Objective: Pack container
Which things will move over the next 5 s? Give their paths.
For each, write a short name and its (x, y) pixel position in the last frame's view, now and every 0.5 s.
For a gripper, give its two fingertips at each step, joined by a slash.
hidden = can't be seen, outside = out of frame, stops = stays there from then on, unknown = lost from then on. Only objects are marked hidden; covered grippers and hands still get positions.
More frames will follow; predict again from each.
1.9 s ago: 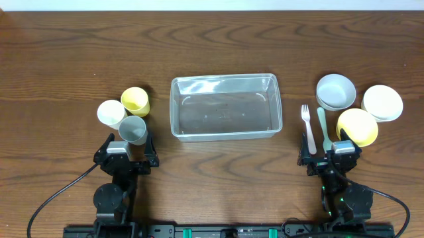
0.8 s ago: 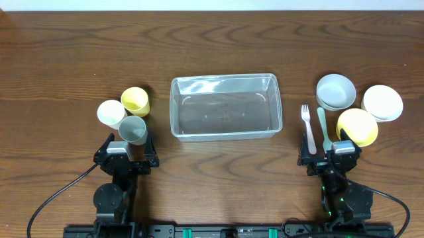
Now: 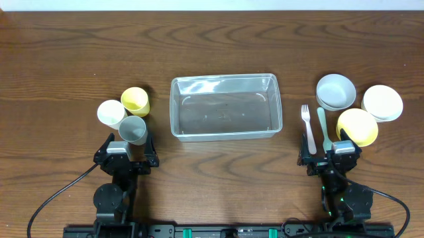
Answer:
grey cup: (133, 130) (133, 130) (133, 130) (133, 130) (133, 130) (133, 130) (132, 132) (140, 116) hidden (187, 95) (187, 95)
robot's left gripper: (114, 135)/(149, 133) (114, 135)/(149, 133) (110, 134)/(145, 129) (108, 123)/(145, 117) (120, 124)/(153, 119) (131, 132)/(153, 129) (145, 132)/(146, 132) (151, 128)/(151, 128) (190, 81)/(191, 81) (197, 94)/(197, 94) (190, 102)/(202, 104)
robot's right gripper: (303, 134)/(340, 130) (303, 134)/(339, 131) (301, 127)/(335, 126) (297, 97)/(332, 97) (294, 101)/(327, 101) (298, 103)/(323, 103) stops

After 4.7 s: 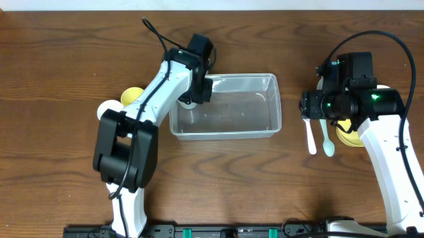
yellow cup: (136, 102) (136, 102) (136, 102) (136, 102) (138, 102) (141, 96) (179, 107) (188, 116) (193, 117) stops
robot's left gripper: (195, 98)/(199, 99) (186, 92)/(202, 95) (131, 72)/(157, 72) (139, 104)/(158, 103) (150, 108)/(151, 108) (149, 93)/(150, 93) (199, 107)/(200, 107) (197, 122)/(200, 123) (185, 118)/(198, 121) (144, 68)/(169, 71) (96, 92)/(119, 87)

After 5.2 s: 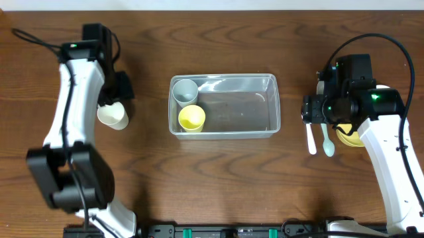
white cup: (112, 114) hidden hidden hidden hidden (205, 95) stops
yellow bowl: (357, 128) (357, 128) (357, 128) (357, 128) (357, 128) (357, 128) (357, 128) (357, 128) (358, 130) (360, 135) (362, 140)
robot's left gripper: (107, 106)/(128, 100) (125, 117)/(128, 116) (130, 108)/(131, 108) (205, 70)/(206, 71) (219, 88)/(220, 89) (214, 98)/(217, 99) (205, 91)/(220, 96) (132, 61)/(156, 62) (118, 82)/(139, 77) stops
robot's right gripper: (303, 110)/(329, 110) (303, 111)/(329, 111) (303, 111)/(329, 111) (303, 111)/(329, 111) (303, 111)/(329, 111) (303, 112)/(329, 112) (303, 113)/(329, 113) (305, 109)/(330, 110) (316, 71)/(347, 73) (309, 93)/(329, 94) (318, 96)/(318, 96)

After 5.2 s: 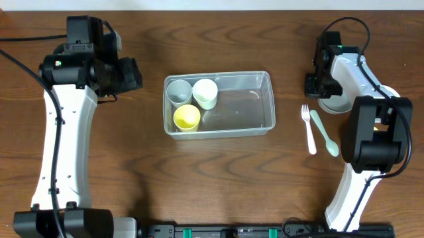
grey bowl: (336, 96) hidden hidden (248, 86) (247, 95) stops
yellow bowl: (363, 141) (363, 141) (363, 141) (363, 141) (363, 141) (363, 141) (363, 141) (362, 141) (361, 140) (360, 140) (329, 128)
robot's right gripper: (318, 95)/(318, 95) (300, 60)/(300, 60) (236, 81)/(236, 81) (230, 101)/(230, 101) (230, 107)/(244, 97) (314, 65)/(344, 68) (342, 107)/(370, 123) (338, 129)/(352, 138) (344, 133)/(346, 134) (345, 130)/(345, 130) (296, 68)/(296, 68)

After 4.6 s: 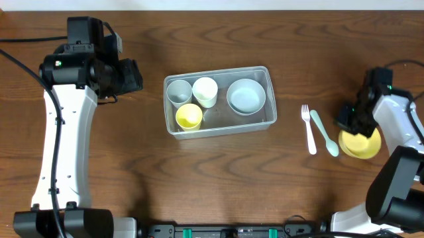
yellow bowl: (360, 139) (322, 125) (284, 110) (246, 96) stops
white bowl: hidden hidden hidden (382, 103) hidden (382, 103) (379, 107) (337, 90) (285, 68) (256, 77) (248, 91)
robot's right gripper: (342, 125)/(342, 125) (274, 70)/(274, 70) (238, 94)/(238, 94) (232, 96)/(245, 86) (343, 55)/(372, 61) (358, 92)/(382, 101) (355, 107)/(362, 110) (356, 103)/(356, 103) (285, 57)/(285, 57) (237, 91)/(237, 91) (232, 98)/(241, 92)

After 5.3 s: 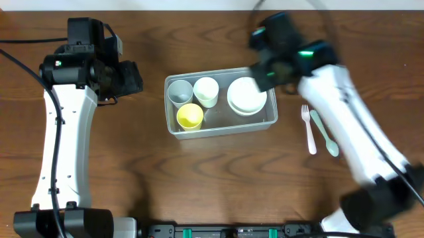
robot's right gripper: (255, 78)/(272, 71) (339, 95)/(372, 99) (324, 131)/(358, 134) (329, 139)/(360, 135) (323, 147)/(348, 143) (324, 152)/(346, 148) (326, 150)/(346, 146) (329, 149)/(343, 147) (327, 150)/(344, 148) (329, 149)/(348, 147) (330, 151)/(349, 148)

